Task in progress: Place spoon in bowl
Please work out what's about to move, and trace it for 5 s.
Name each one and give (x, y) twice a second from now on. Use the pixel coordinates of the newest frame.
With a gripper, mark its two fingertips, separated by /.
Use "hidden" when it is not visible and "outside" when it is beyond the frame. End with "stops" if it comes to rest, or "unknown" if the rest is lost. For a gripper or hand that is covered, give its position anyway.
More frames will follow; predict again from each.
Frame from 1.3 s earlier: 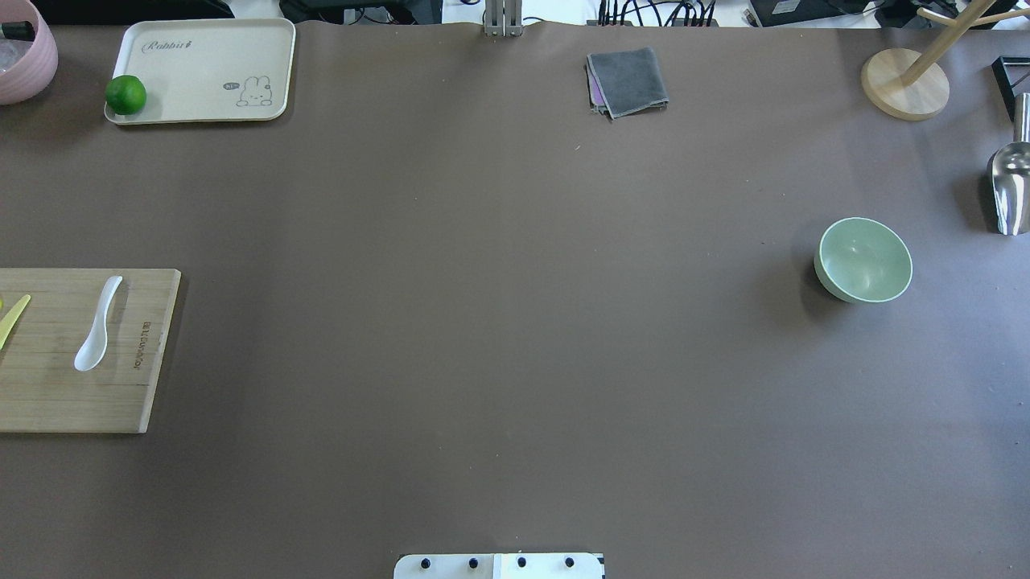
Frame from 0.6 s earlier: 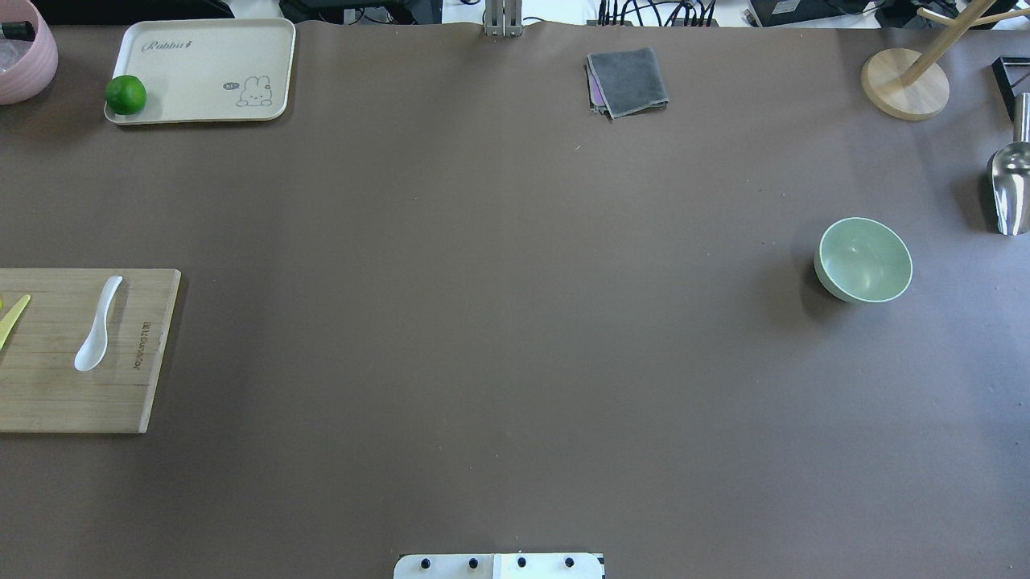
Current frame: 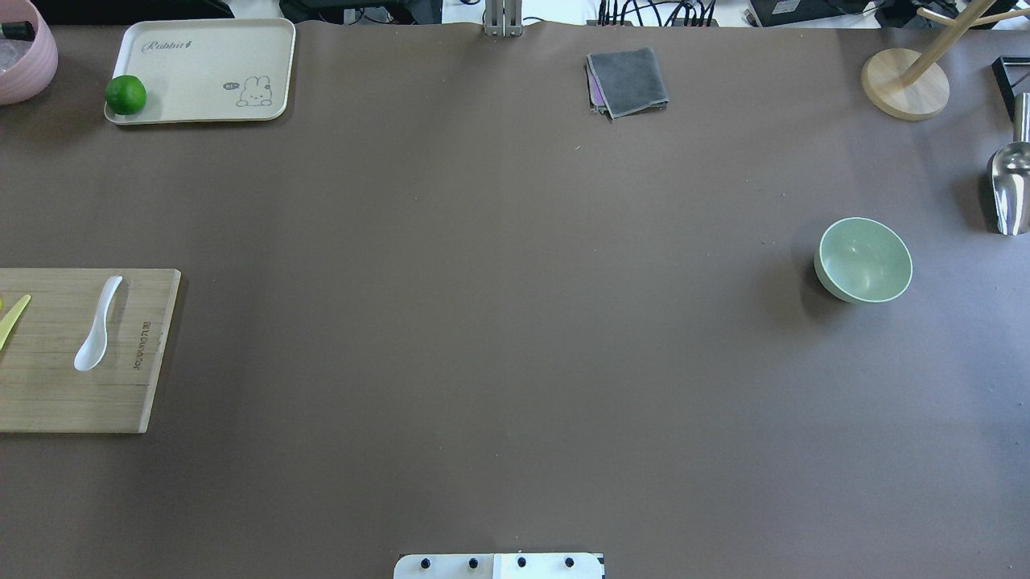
light green bowl: (863, 261) (863, 261) (863, 261) (863, 261) (863, 261) (856, 258) (821, 244) (735, 231) (635, 246) (544, 288) (510, 326)
white ceramic spoon: (97, 328) (97, 328) (97, 328) (97, 328) (97, 328) (97, 328) (97, 328) (97, 328) (105, 325) (149, 310) (272, 296)
robot's left gripper: outside outside outside (31, 227)/(87, 229) (72, 221)/(129, 224) (70, 231)/(127, 234) (81, 273)/(135, 278) (92, 297)/(130, 301) (111, 302)/(123, 303) (145, 283)/(156, 283) (283, 266)/(294, 265)
robot's right gripper: outside outside (959, 230)/(1016, 229) (892, 243)/(949, 244) (887, 257)/(939, 258) (886, 263)/(908, 262) (859, 249)/(862, 249) (772, 237)/(774, 238) (675, 259)/(677, 259) (577, 306)/(580, 307) (545, 343)/(550, 344)

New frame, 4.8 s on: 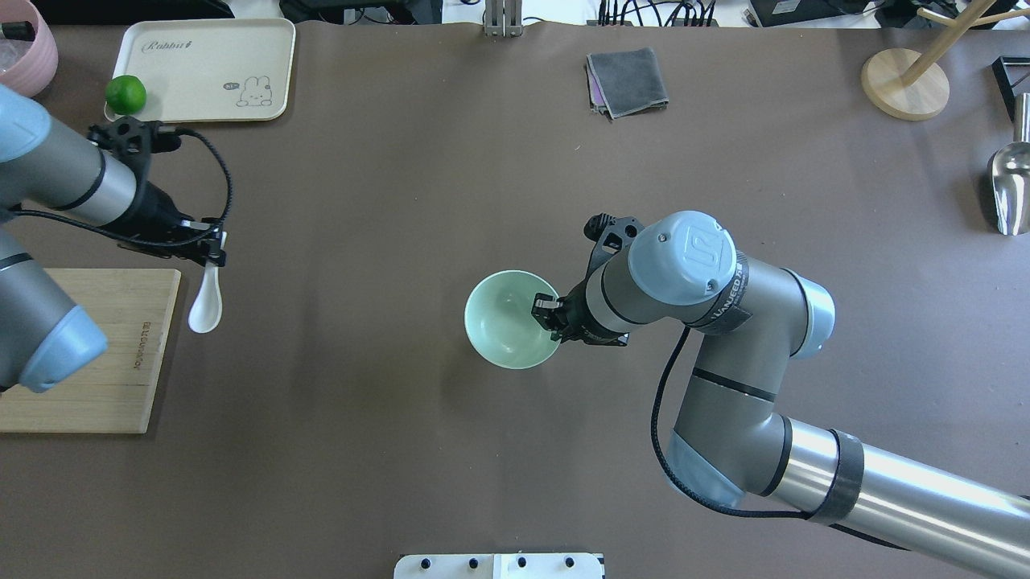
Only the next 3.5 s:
white ceramic spoon: (208, 289) (355, 304) (458, 314) (507, 315) stops
robot's left gripper: (210, 263)/(221, 262) (355, 273)/(366, 271) (453, 286)/(465, 282) (468, 286)/(516, 273) (324, 257)/(387, 251) (74, 221)/(135, 235) outside outside
robot's right gripper: (555, 333)/(557, 334) (546, 320)/(578, 332) (675, 261)/(733, 281) (777, 245)/(835, 261) (867, 237)/(925, 245) (958, 232)/(1018, 230) (990, 233)/outside (1021, 228)/outside

